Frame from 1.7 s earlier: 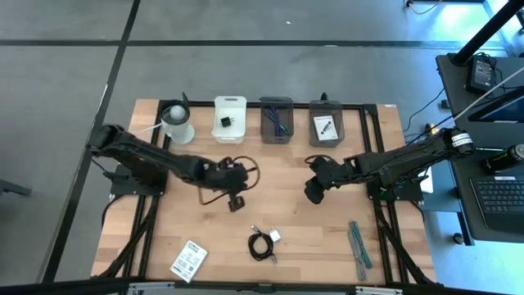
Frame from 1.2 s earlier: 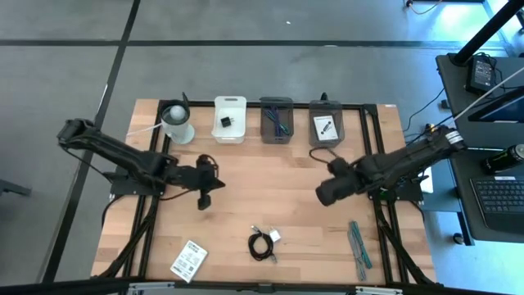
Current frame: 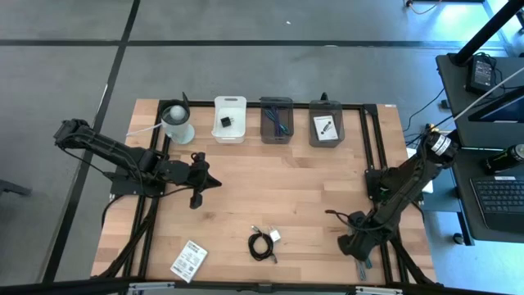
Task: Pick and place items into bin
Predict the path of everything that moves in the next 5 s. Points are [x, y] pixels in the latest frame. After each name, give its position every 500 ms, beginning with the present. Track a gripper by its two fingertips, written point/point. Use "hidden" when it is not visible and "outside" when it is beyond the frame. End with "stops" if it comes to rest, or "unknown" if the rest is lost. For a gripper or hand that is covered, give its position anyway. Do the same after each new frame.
teal bundled cable: [360, 244] [363, 244] [343, 214] [309, 166] [275, 117] [273, 111] [275, 116] [276, 119] stops
robot's left gripper: [222, 185]/[222, 185] [222, 183]/[222, 184] [222, 182]/[222, 182] [224, 181]/[224, 181] [226, 170]/[226, 170] [224, 159]/[224, 159] [224, 158]/[224, 158] [223, 156]/[224, 156] [225, 162]/[225, 162] [226, 170]/[226, 170] [226, 169]/[226, 169]
robot's right gripper: [360, 249]/[368, 246] [363, 242]/[367, 240] [368, 230]/[369, 230] [326, 169]/[327, 169] [283, 109]/[284, 109] [272, 103]/[272, 103] [275, 117]/[276, 116] [275, 120]/[277, 118] [278, 106]/[284, 102] [296, 153]/[303, 149] [319, 191]/[327, 189]

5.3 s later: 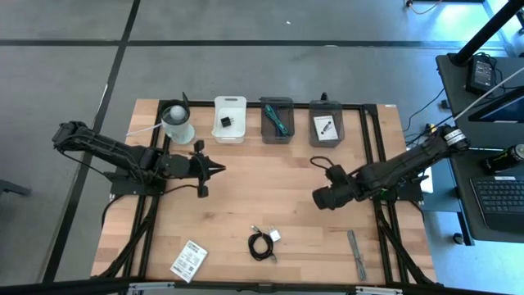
robot's left gripper: [226, 167]/[226, 169] [222, 151]/[227, 157] [242, 157]/[247, 164] [269, 175]/[271, 184] [282, 205]/[277, 213] [283, 215]/[277, 223] [285, 215]/[280, 223] [286, 205]/[284, 218] [288, 214]/[282, 228] [282, 233]/[272, 242] [280, 232]/[271, 241]
robot's right gripper: [323, 196]/[331, 193] [325, 198]/[329, 195] [331, 189]/[332, 187] stops

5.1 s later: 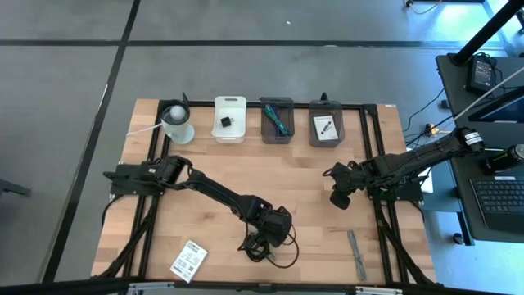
robot's left gripper: [280, 233]/[271, 241] [280, 232]/[274, 237] [287, 212]/[285, 220] [266, 139]/[270, 147] [229, 101]/[235, 106] [223, 104]/[229, 107] [228, 104]/[233, 107] [229, 108]/[236, 111] [229, 109]/[237, 112] [230, 97]/[238, 101] [255, 120]/[256, 122]
robot's right gripper: [333, 189]/[334, 188] [333, 189]/[334, 188] [330, 190]/[330, 189] [328, 190]/[328, 189] [325, 181]/[326, 180] stops

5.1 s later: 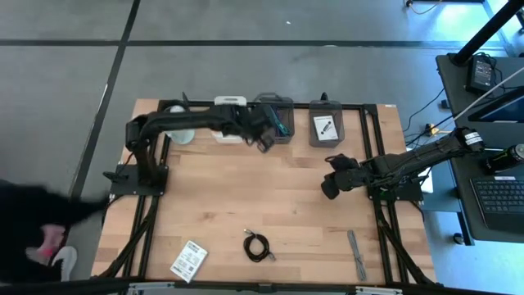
black coiled cable: [257, 247] [257, 247] [257, 247] [257, 247] [257, 247] hidden hidden hidden hidden [278, 143] [274, 116]
robot's left gripper: [259, 130]/[260, 131] [267, 190]/[267, 190] [243, 201]/[243, 201] [222, 191]/[222, 191] [216, 194]/[216, 194] [215, 194]/[215, 194] [216, 194]/[216, 194] [216, 193]/[216, 193] [216, 193]/[216, 193] [222, 184]/[222, 184] [224, 175]/[224, 175]
robot's right gripper: [325, 178]/[326, 178] [324, 179]/[325, 178] [298, 180]/[298, 180] [272, 194]/[272, 194] [258, 223]/[258, 216] [256, 246]/[257, 232] [260, 239]/[260, 235] [267, 230]/[267, 229] [283, 190]/[283, 189] [282, 138]/[283, 137] [279, 110]/[279, 109]

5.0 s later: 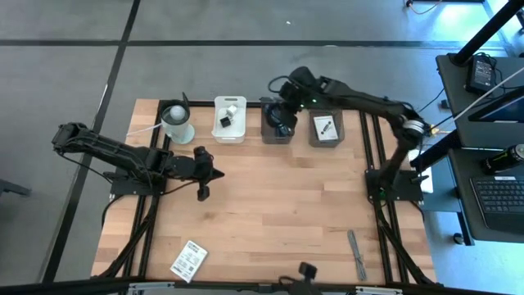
gray bundled cable: [357, 254] [357, 254] [357, 254] [357, 254] [357, 254] [357, 254] [357, 254] [357, 254] [356, 256] [339, 225] [313, 169]
robot's right gripper: [279, 110]/[279, 109] [278, 116]/[278, 115] [276, 116]/[278, 112] [282, 108]/[285, 104] [296, 123]/[296, 123] [333, 181]/[333, 181] [350, 214]/[351, 214] [351, 238]/[360, 236] [349, 255]/[360, 252] [345, 246]/[346, 245] [310, 182]/[311, 181]

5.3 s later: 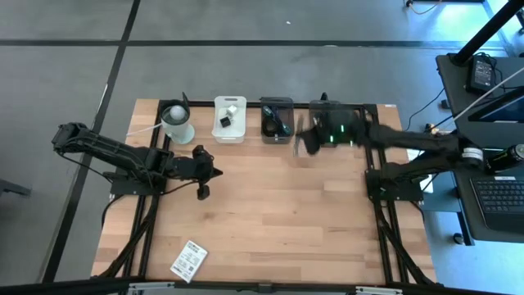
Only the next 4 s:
gray bundled cable: [298, 135] [284, 96] [280, 112] [278, 118] stops
robot's right gripper: [296, 137]/[296, 136] [281, 96]/[282, 96] [284, 112]/[285, 111] [283, 112]/[285, 111] [285, 106]/[288, 103] [288, 144]/[288, 143] [284, 200]/[284, 200] [291, 213]/[291, 213] [300, 208]/[300, 208]

